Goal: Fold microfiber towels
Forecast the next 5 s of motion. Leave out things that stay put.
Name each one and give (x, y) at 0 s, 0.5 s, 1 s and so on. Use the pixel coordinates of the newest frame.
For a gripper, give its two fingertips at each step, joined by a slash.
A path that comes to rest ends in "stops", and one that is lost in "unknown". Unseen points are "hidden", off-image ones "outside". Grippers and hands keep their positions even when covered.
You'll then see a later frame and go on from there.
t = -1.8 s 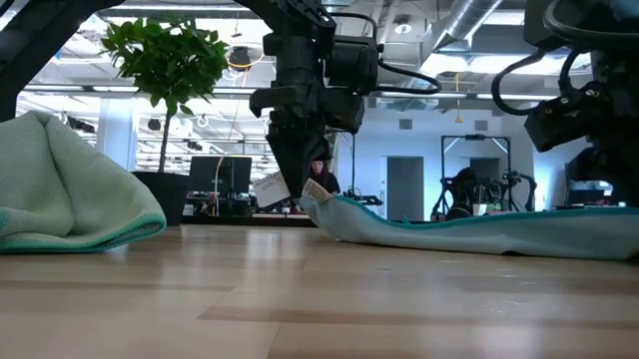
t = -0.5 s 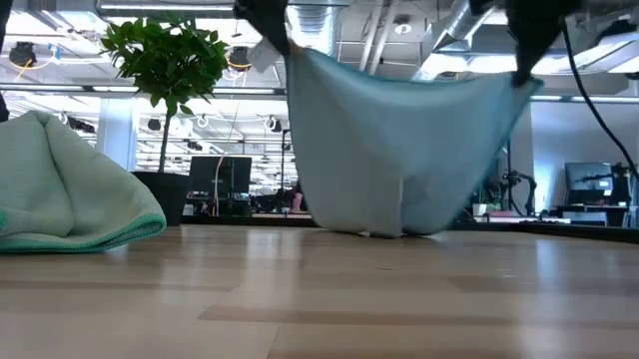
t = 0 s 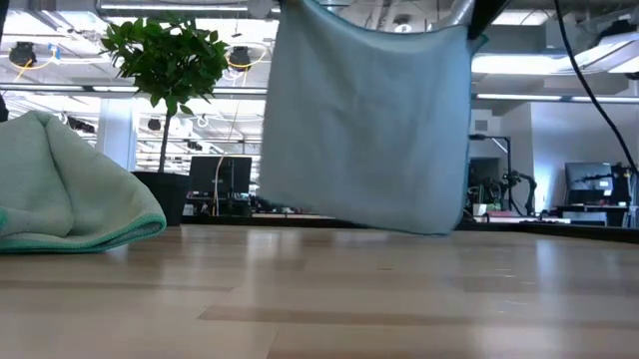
light blue microfiber towel: (366, 122) (361, 120) (359, 142) (378, 160) (382, 175) (371, 194) (361, 207) (361, 226) (363, 233) stops
robot's left gripper: (280, 3)/(280, 3) (278, 18)/(278, 18) (267, 43)/(267, 43) (231, 73)/(231, 73) (217, 89)/(217, 89) (209, 148)/(209, 148) (224, 175)/(224, 175) (233, 174)/(235, 174) (222, 177)/(230, 175) (203, 199)/(188, 198) (216, 220)/(205, 226)
robot's right gripper: (472, 39)/(472, 39) (462, 49)/(462, 49) (462, 63)/(462, 63) (536, 108)/(536, 108) (557, 131)/(556, 131) (502, 173)/(502, 173) (480, 182)/(480, 182) (466, 180)/(467, 180) (470, 180)/(475, 182) (492, 169)/(492, 180) (474, 131)/(473, 147)

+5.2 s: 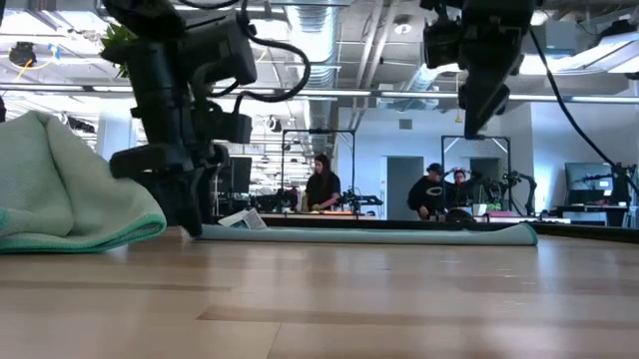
light blue microfiber towel: (363, 233) (367, 233) (382, 229) (395, 219) (419, 214) (436, 219) (442, 228) stops
robot's left gripper: (209, 227)/(198, 234) (202, 238)/(197, 241) (259, 187)/(259, 187) (342, 142)/(342, 142) (428, 135)/(428, 135) (465, 156)/(465, 156) (473, 151)/(476, 154) (442, 126)/(445, 127) (393, 31)/(398, 23) outside outside
robot's right gripper: (469, 118)/(468, 137) (454, 97)/(455, 118) (468, 97)/(468, 118) (480, 61)/(480, 83) (487, 42)/(486, 67) (492, 45)/(491, 69) (493, 46)/(492, 70) (524, 57)/(520, 80) (517, 103)/(490, 116) (504, 204)/(479, 200) (501, 252)/(476, 242)

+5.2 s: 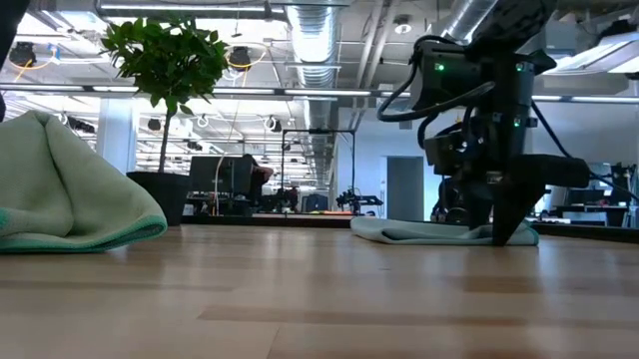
light blue microfiber towel: (444, 231) (454, 230) (523, 212) hidden hidden hidden hidden hidden hidden hidden hidden
robot's left gripper: outside outside outside (337, 1)/outside (337, 1)/outside outside outside outside outside outside (330, 4)/outside
robot's right gripper: (501, 254)/(478, 244) (485, 245)/(483, 245) (552, 192)/(551, 192) outside outside outside outside outside outside outside outside

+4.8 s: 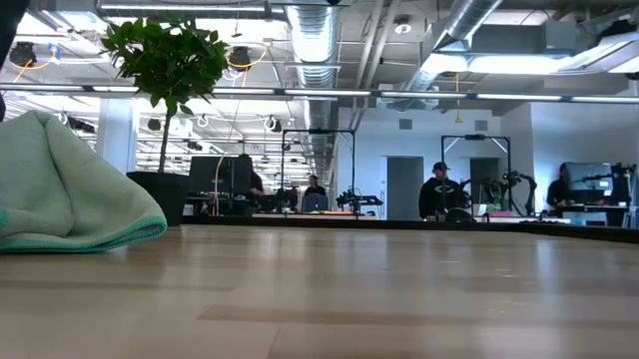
light green microfiber towel: (58, 193) (58, 193) (58, 193) (79, 196) (131, 201) (183, 206) (219, 210) (227, 210) stops
robot's left gripper: (336, 1)/outside (270, 17)/(268, 10) (177, 54)/(174, 45) (122, 160)/(119, 168) (126, 230)/(121, 242) (252, 230)/(253, 240) (308, 213)/(314, 219) (284, 68)/(289, 62) outside outside outside
robot's right gripper: outside outside outside outside outside outside outside (478, 3)/(462, 23) (324, 83)/(327, 93) (285, 181)/(295, 180) (287, 201)/(296, 196)

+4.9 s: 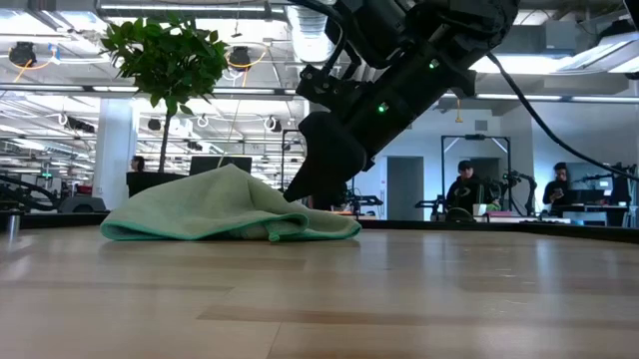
light green microfiber towel: (227, 210) (227, 210) (227, 210) (234, 210) (279, 183) (327, 168) (402, 160) (377, 155) (403, 126) stops
robot's left gripper: outside outside outside outside (226, 28)/(233, 15) (282, 82)/(292, 73) (324, 70)/(331, 51) (343, 44)/(351, 29) (350, 61)/(360, 53) (371, 13)/outside outside
robot's right gripper: (286, 200)/(295, 195) (294, 225)/(302, 217) (303, 226)/(304, 225) (299, 196)/(299, 196) (347, 75)/(347, 75) (376, 48)/(376, 48) (449, 2)/(448, 2) (410, 28)/(410, 28) outside outside outside

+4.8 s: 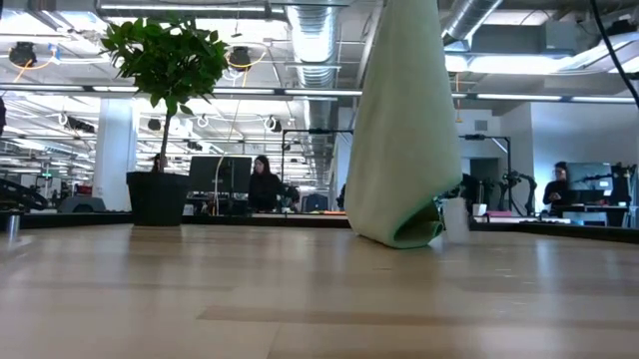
light green microfiber towel: (404, 128) (403, 128) (421, 131) (451, 138) (447, 138) (443, 138) (437, 144) (423, 176) (418, 201) (422, 218) (417, 232)
robot's left gripper: outside outside (375, 13)/outside (371, 6)/outside (394, 43)/(386, 36) (418, 80)/(410, 79) (371, 127)/(362, 125) (314, 134)/(309, 131) (308, 151)/(306, 149) (307, 162)/(305, 161) (307, 163)/(305, 161)
robot's right gripper: outside outside outside outside outside outside outside outside (427, 105)/(427, 105) (443, 137)/(444, 137) (440, 132)/(447, 133)

